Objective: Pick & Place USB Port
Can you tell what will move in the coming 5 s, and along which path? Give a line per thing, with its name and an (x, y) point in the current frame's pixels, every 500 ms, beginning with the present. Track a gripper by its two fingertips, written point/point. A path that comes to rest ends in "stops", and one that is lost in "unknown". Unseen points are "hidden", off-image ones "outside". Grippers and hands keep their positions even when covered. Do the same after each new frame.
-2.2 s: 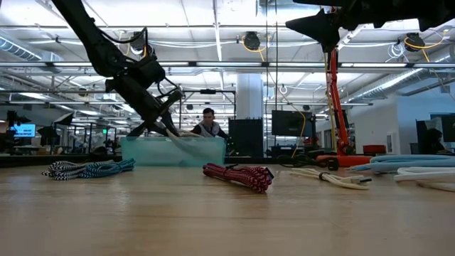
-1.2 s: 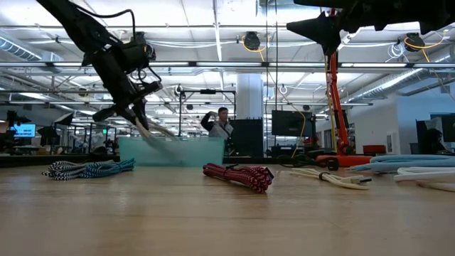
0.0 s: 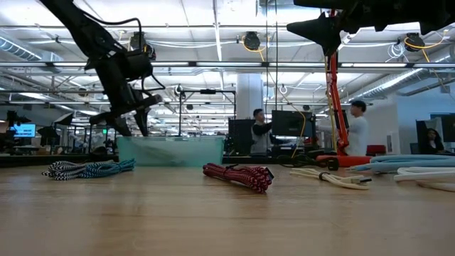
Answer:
light blue cable bundle: (408, 164) (408, 164) (408, 164) (408, 164) (408, 164) (408, 164) (408, 164) (408, 164) (404, 164) (400, 164) (398, 164)
thick white cable bundle: (434, 178) (434, 178) (434, 178) (434, 178) (434, 178) (434, 178) (434, 178) (434, 178) (430, 178) (425, 177) (423, 177)
robot's left gripper: (134, 142)/(147, 137) (127, 131)/(140, 129) (179, 99)/(185, 93) (163, 41)/(157, 23) outside outside (137, 24)/(136, 14) (136, 25)/(135, 14) (136, 24)/(135, 14) (139, 22)/(138, 11) (127, 43)/(123, 34)
robot's right gripper: outside/(286, 21) outside/(287, 23) outside/(287, 25) (303, 17)/(294, 42) (431, 13)/(381, 57) outside/(446, 145) (447, 150)/(425, 152) outside/(434, 154) outside/(435, 165) (410, 149)/(399, 153) (336, 79)/(329, 105)

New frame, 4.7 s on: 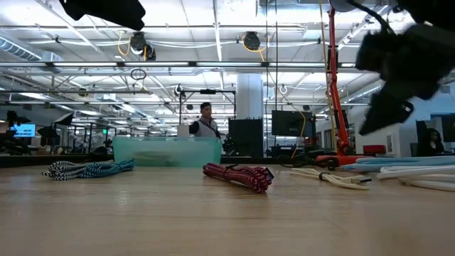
thin cream USB cable: (331, 178) (331, 178) (331, 178) (331, 178) (331, 178) (329, 176) (300, 145) (247, 62) (230, 1) hidden hidden
robot's left gripper: (142, 26)/(142, 16) (127, 44)/(122, 35) (113, 48)/(104, 41) (101, 30)/(89, 22) (89, 17)/(74, 8) (94, 14)/(80, 6) (95, 19)/(83, 11) (108, 35)/(110, 36) (122, 58)/(132, 60) (190, 72)/(193, 73) outside
robot's right gripper: (366, 110)/(362, 128) (313, 107)/(315, 127) (295, 130)/(308, 139) (318, 150)/(340, 154) (327, 167)/(352, 169) (334, 187)/(351, 188) (307, 175)/(308, 175) (231, 31)/(231, 31) outside outside outside

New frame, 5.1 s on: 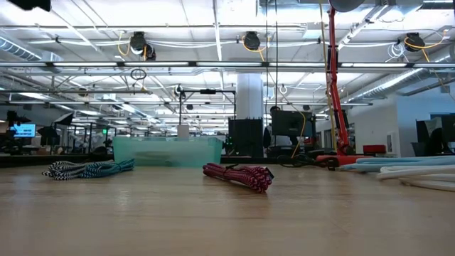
robot's left gripper: outside outside outside outside outside (98, 26)/(98, 26) outside outside outside outside outside
robot's right gripper: outside outside outside outside outside outside/(251, 5) outside/(252, 4) outside/(251, 2) outside/(248, 0) outside outside

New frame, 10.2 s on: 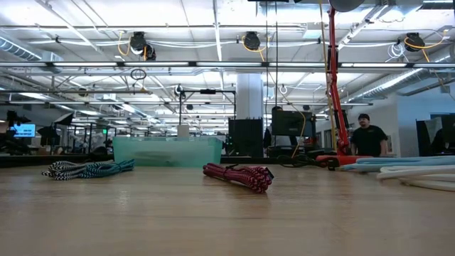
robot's left gripper: outside outside outside outside outside (134, 28)/(136, 26) (132, 30)/(133, 29) (129, 33)/(128, 30) (74, 42)/(68, 30) (71, 71)/(66, 67) (107, 66)/(111, 61)

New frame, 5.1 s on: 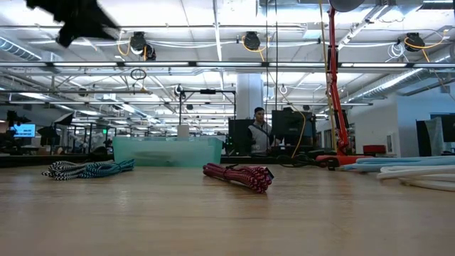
robot's left gripper: (120, 40)/(123, 32) (128, 25)/(122, 7) (96, 92)/(94, 81) (166, 48)/(162, 42) (161, 63)/(161, 58) (159, 62)/(159, 57) (160, 61)/(159, 57) (159, 62)/(159, 57) (158, 62)/(157, 57) (156, 63)/(155, 58) (154, 65)/(153, 60)
robot's right gripper: outside outside outside outside (243, 62)/(249, 73) (242, 51)/(245, 65) (239, 35)/(241, 52) (240, 44)/(238, 65) (211, 66)/(214, 88) (233, 114)/(241, 131) (307, 153)/(312, 147)

